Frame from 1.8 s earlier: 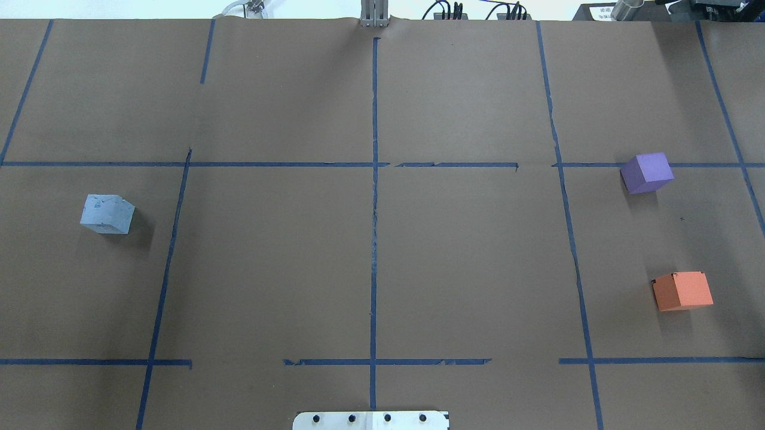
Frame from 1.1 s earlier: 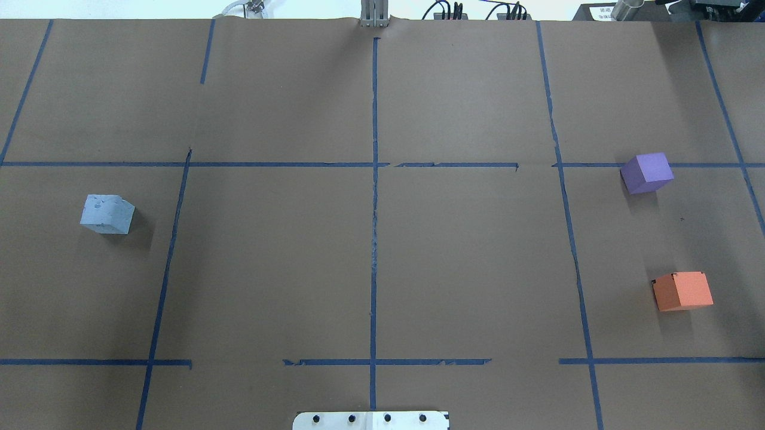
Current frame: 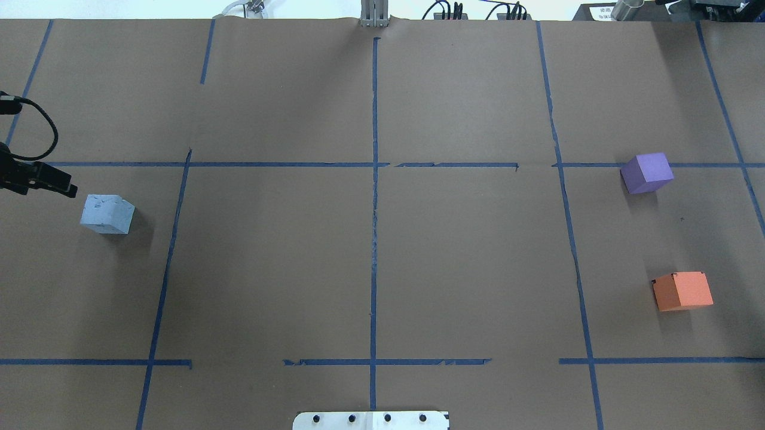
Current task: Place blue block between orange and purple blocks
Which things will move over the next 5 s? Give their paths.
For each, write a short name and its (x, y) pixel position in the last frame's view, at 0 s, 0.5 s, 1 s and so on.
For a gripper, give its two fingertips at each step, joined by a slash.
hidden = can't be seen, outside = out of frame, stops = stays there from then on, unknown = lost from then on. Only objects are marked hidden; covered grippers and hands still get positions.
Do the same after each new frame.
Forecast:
light blue block: (108, 214) (108, 214) (108, 213) (130, 200) (157, 186) (243, 193) (323, 209) (354, 224) (371, 233) stops
robot's left gripper: (28, 188)/(73, 192) (63, 207)/(108, 208) (81, 209)/(125, 212) (94, 214)/(126, 216) (145, 185)/(172, 187) (266, 196)/(294, 196) (351, 227)/(377, 226) (349, 226)/(389, 225) (258, 171)/(307, 175) (28, 108)/(82, 126) outside
robot's right gripper: outside outside outside outside outside outside outside outside outside (682, 150)/(729, 144) (533, 171)/(582, 168)

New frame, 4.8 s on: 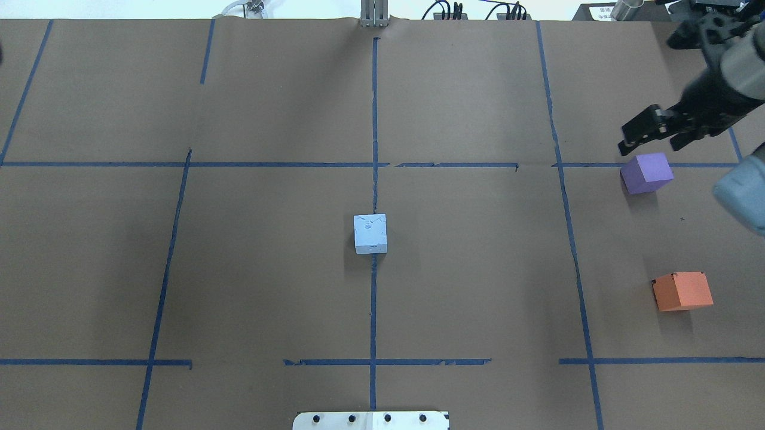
light blue block: (371, 233) (371, 233) (371, 233) (371, 233) (371, 233) (375, 228) (402, 216) (553, 184) (652, 195) (668, 214) (666, 222)
robot's right gripper: (609, 153)/(657, 148) (466, 196)/(516, 195) (380, 215)/(428, 217) (356, 222)/(402, 224) (352, 232)/(396, 233) (356, 235)/(394, 234) (383, 211)/(411, 211) (526, 179)/(554, 175) (639, 198)/(667, 194) (655, 215)/(682, 214) (648, 222)/(685, 220)

